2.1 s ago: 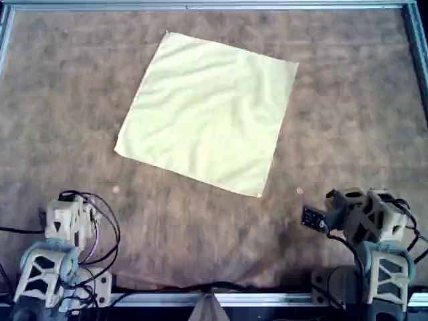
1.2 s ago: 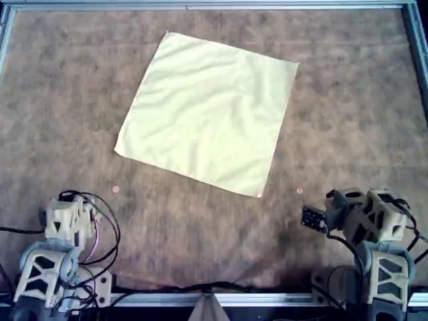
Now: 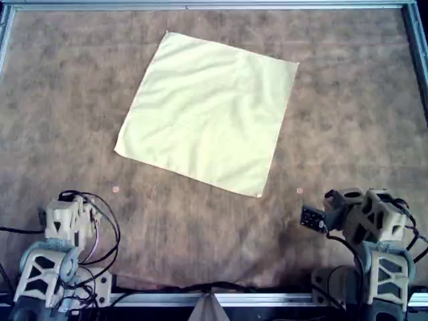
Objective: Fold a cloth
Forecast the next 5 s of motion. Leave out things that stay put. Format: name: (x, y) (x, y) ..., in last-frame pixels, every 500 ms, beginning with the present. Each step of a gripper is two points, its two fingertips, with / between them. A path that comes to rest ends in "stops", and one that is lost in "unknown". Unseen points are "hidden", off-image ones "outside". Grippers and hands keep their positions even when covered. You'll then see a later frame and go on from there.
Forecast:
left gripper: (91, 206)/(91, 209) (95, 192)/(96, 195) (99, 178)/(100, 182) (108, 166)/(110, 175) (113, 160)/(117, 170) (117, 152)/(122, 163) (120, 145)/(124, 158) (123, 137)/(126, 151) (124, 135)/(126, 150) (126, 139)/(127, 147) (127, 141)/(127, 145)
right gripper: (326, 194)/(326, 197) (314, 185)/(313, 191) (302, 176)/(300, 185) (276, 188)/(277, 199) (263, 189)/(266, 199) (257, 189)/(262, 199) (253, 183)/(259, 195) (252, 182)/(258, 194) (247, 185)/(254, 196) stops

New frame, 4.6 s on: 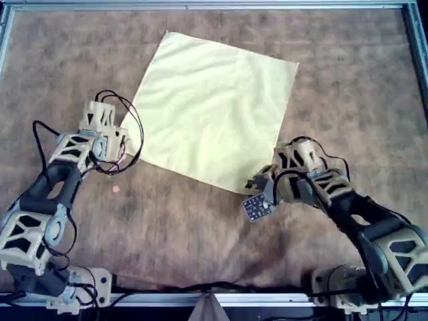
pale yellow cloth: (210, 112) (210, 113) (210, 113) (207, 114) (197, 118) (199, 121) (201, 121) (201, 116) (201, 103) (200, 93) (199, 90)
left gripper: (127, 140)/(127, 146) (127, 141)/(127, 145) (127, 141)/(127, 145) (125, 145)/(125, 149) (119, 166)/(119, 169) (128, 171)/(128, 174) (129, 173)/(129, 177) (128, 159)/(128, 162) (128, 114)/(128, 117) (128, 81)/(128, 84) (127, 74)/(127, 78)
right gripper: (245, 186)/(253, 196) (247, 188)/(252, 195) (248, 190)/(251, 195) (252, 189)/(254, 192) (268, 177)/(270, 181) (273, 174)/(274, 178) (280, 173)/(282, 176) (280, 159)/(282, 163) (277, 110)/(278, 113) (274, 74)/(275, 76) (272, 66)/(272, 68)

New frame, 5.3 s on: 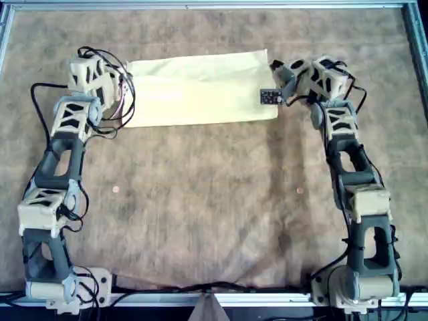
left gripper: (127, 74)/(127, 78) (130, 65)/(128, 80) (127, 69)/(126, 84) (107, 90)/(110, 105) (86, 112)/(94, 126) (74, 135)/(84, 149) (89, 154)/(97, 170) (91, 163)/(96, 173) (88, 169)/(90, 171) (90, 163)/(93, 168) (94, 148)/(100, 160)
right gripper: (270, 65)/(271, 68) (272, 58)/(270, 68) (271, 57)/(270, 68) (296, 74)/(294, 88) (321, 91)/(317, 108) (337, 116)/(333, 134) (326, 152)/(323, 165) (324, 157)/(321, 166) (323, 160)/(321, 168) (320, 152)/(318, 161) (313, 131)/(310, 144)

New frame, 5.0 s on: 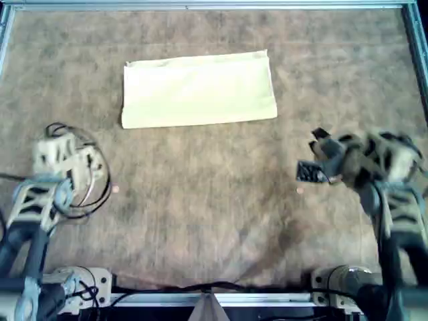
pale yellow cloth: (199, 90) (199, 90) (199, 90) (199, 90) (199, 90) (199, 90) (199, 90) (199, 90) (201, 99) (206, 111) (207, 124)
left gripper: (94, 148)/(100, 160) (118, 136)/(123, 149) (124, 126)/(128, 140) (128, 116)/(131, 130) (130, 112)/(133, 127) (133, 110)/(135, 125) (134, 114)/(136, 122) (135, 118)/(135, 121) (137, 125)/(137, 128) (141, 136)/(142, 139) (140, 148)/(141, 151)
right gripper: (313, 131)/(310, 144) (286, 126)/(291, 136) (280, 120)/(285, 130) (269, 110)/(273, 123) (262, 101)/(267, 117) (261, 100)/(266, 116) (261, 105)/(265, 114) (263, 109)/(265, 113) (267, 117)/(268, 121) (273, 129)/(274, 132) (275, 140)/(276, 143)

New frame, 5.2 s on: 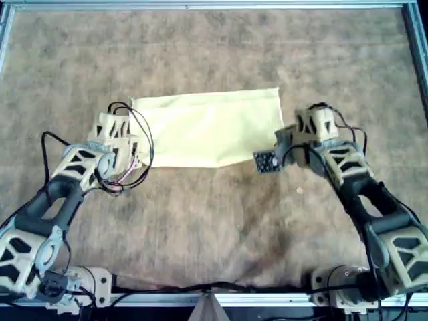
pale yellow cloth: (206, 129) (204, 141) (204, 146) stops
left gripper: (138, 152)/(139, 156) (135, 166)/(136, 170) (135, 170)/(135, 174) (134, 166)/(135, 173) (130, 166)/(132, 177) (121, 166)/(123, 180) (101, 163)/(106, 178) (89, 163)/(98, 181) (94, 174)/(102, 191) stops
right gripper: (275, 144)/(276, 147) (269, 161)/(270, 165) (273, 167)/(275, 171) (275, 167)/(278, 174) (280, 165)/(283, 176) (286, 164)/(287, 177) (309, 161)/(306, 172) (329, 159)/(324, 170) (310, 168)/(310, 179) (293, 172)/(296, 183) (284, 170)/(288, 182)

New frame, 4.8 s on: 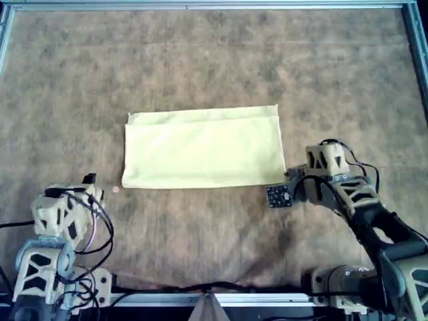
pale yellow cloth: (204, 147) (204, 147) (204, 147) (204, 147) (204, 147) (203, 147) (187, 144) (169, 147) (162, 150) stops
right gripper: (285, 173)/(289, 185) (283, 164)/(287, 177) (280, 162)/(284, 173) (276, 163)/(280, 171) (273, 163)/(277, 169) (275, 158)/(276, 162) (226, 149)/(227, 152) (160, 156)/(161, 159) (136, 155)/(137, 159) (134, 154)/(137, 161) (138, 156)/(144, 168)

